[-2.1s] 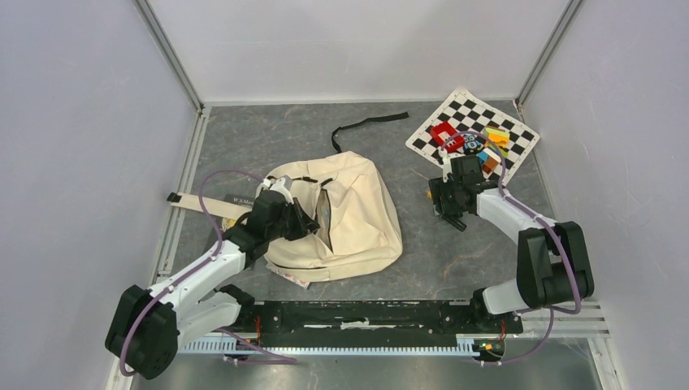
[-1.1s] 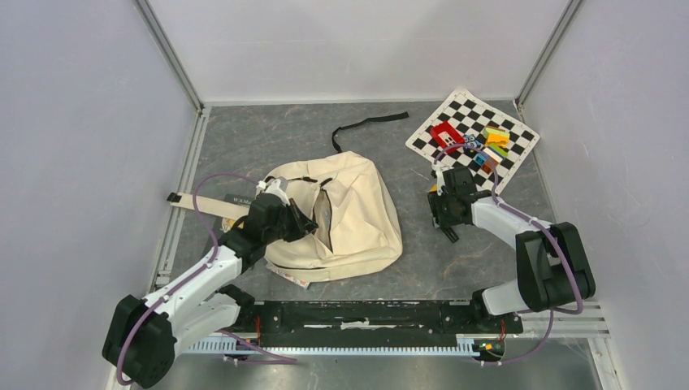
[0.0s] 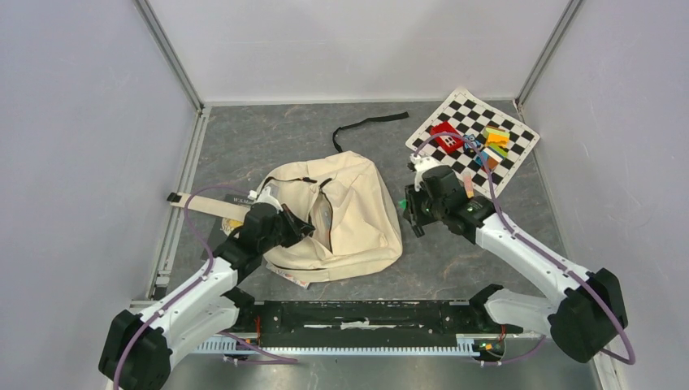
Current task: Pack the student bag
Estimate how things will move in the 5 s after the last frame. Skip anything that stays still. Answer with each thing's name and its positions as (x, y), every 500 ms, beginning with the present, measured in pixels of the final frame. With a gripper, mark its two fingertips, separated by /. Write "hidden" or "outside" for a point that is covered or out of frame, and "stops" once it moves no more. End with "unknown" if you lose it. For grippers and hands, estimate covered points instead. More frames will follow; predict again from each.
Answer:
black highlighter with green cap: (411, 218) (367, 216) (323, 214) hidden hidden hidden hidden hidden hidden hidden hidden
robot's right gripper: (405, 215)/(413, 212) (330, 222)/(337, 218) (309, 209)/(316, 206) (325, 211)/(332, 207) (325, 212)/(338, 205) (318, 216)/(335, 204) (362, 195)/(382, 182) (438, 211)/(459, 209) (446, 206)/(463, 206) (450, 206)/(461, 205) (449, 211)/(456, 211)

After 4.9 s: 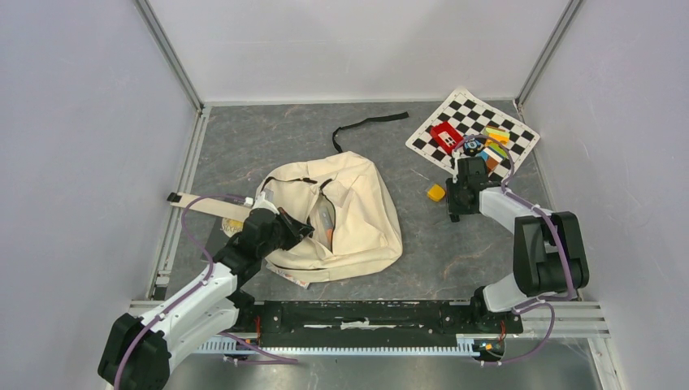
black highlighter with purple cap: (452, 206) (452, 207) (423, 207) (383, 208) (328, 228) (317, 215) hidden hidden hidden hidden (335, 221)
robot's right gripper: (450, 211)/(457, 210) (449, 211)/(456, 211) (450, 206)/(457, 206) (387, 213)/(393, 210) (324, 236)/(331, 232) (318, 222)/(325, 218) (329, 223)/(336, 219) (337, 224)/(345, 220) (334, 224)/(349, 215) (330, 210)/(353, 197) (402, 183)/(427, 177)

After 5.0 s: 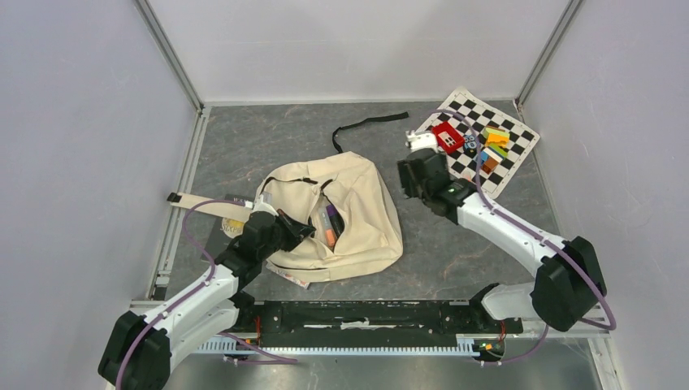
pink and orange highlighter: hidden (468, 191) (468, 191) (468, 191) (468, 191) (470, 182) (398, 181) (338, 214) (328, 224) hidden hidden
robot's right gripper: (410, 183)/(435, 178) (464, 197)/(487, 199) (464, 201)/(483, 203) (466, 195)/(478, 196) (467, 198)/(472, 198) (467, 191)/(472, 192) (406, 194)/(411, 192) (343, 224)/(348, 221) (337, 240)/(342, 237) (335, 238)/(340, 236) (327, 231)/(333, 229)

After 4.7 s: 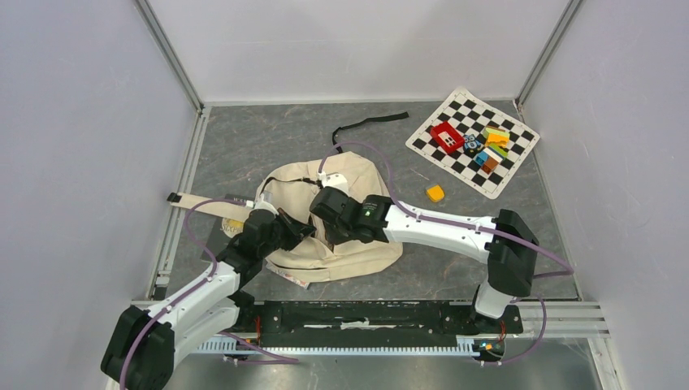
robot's right gripper: (329, 234)/(335, 232) (327, 228)/(333, 227) (336, 236)/(342, 234) (336, 238)/(346, 234) (323, 229)/(346, 214) (398, 185)/(426, 178) (428, 195)/(453, 191) (427, 197)/(447, 193) (429, 194)/(441, 190) (421, 192)/(434, 188) (355, 210)/(366, 204)

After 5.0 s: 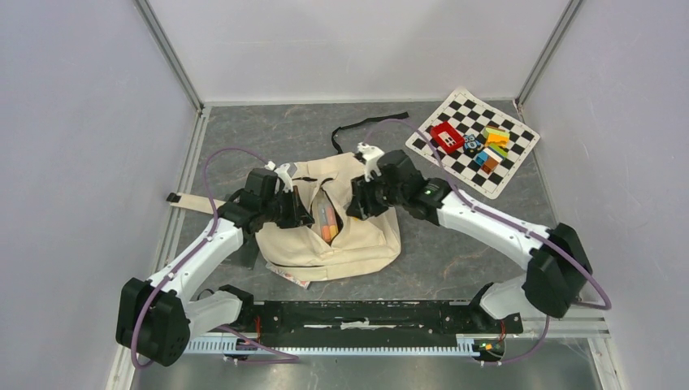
small yellow-orange block: hidden (315, 223) hidden hidden (334, 215) (334, 215) (333, 215) (331, 215) hidden (319, 219) (317, 219)
robot's right gripper: (349, 212)/(359, 205) (305, 223)/(315, 216) (322, 219)/(335, 213) (334, 214)/(347, 207) (330, 212)/(348, 201) (340, 201)/(346, 197) (342, 210)/(342, 210) (339, 206)/(339, 206) (318, 220)/(318, 220) (314, 209)/(329, 199) (335, 172)/(353, 167)

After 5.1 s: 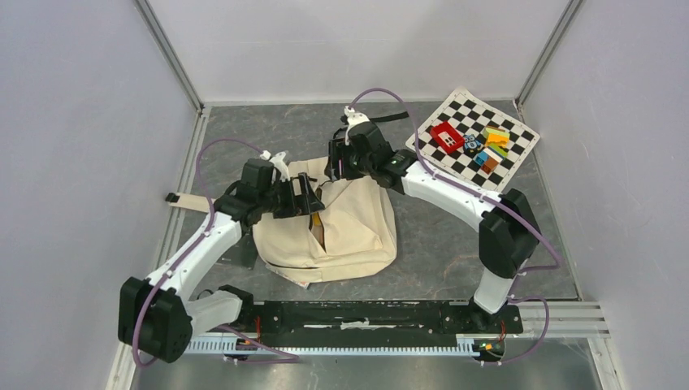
small yellow-orange block: (317, 219) (317, 219) hidden hidden hidden hidden hidden (315, 225) (317, 232) (317, 236) (318, 239)
robot's left gripper: (301, 210)/(323, 207) (307, 205)/(324, 201) (317, 204)/(317, 204) (317, 205)/(317, 205) (317, 206)/(317, 206) (303, 201)/(313, 199) (299, 196)/(314, 190) (307, 186)/(323, 178) (312, 190)/(329, 184) (319, 190)/(328, 190) (326, 194)/(326, 194)
robot's right gripper: (327, 170)/(346, 167) (322, 178)/(340, 177) (321, 184)/(337, 185) (321, 185)/(332, 187) (322, 183)/(322, 183) (323, 177)/(323, 177) (328, 185)/(328, 185) (322, 196)/(322, 196) (323, 200)/(323, 200) (323, 204)/(323, 204) (329, 208)/(329, 208)

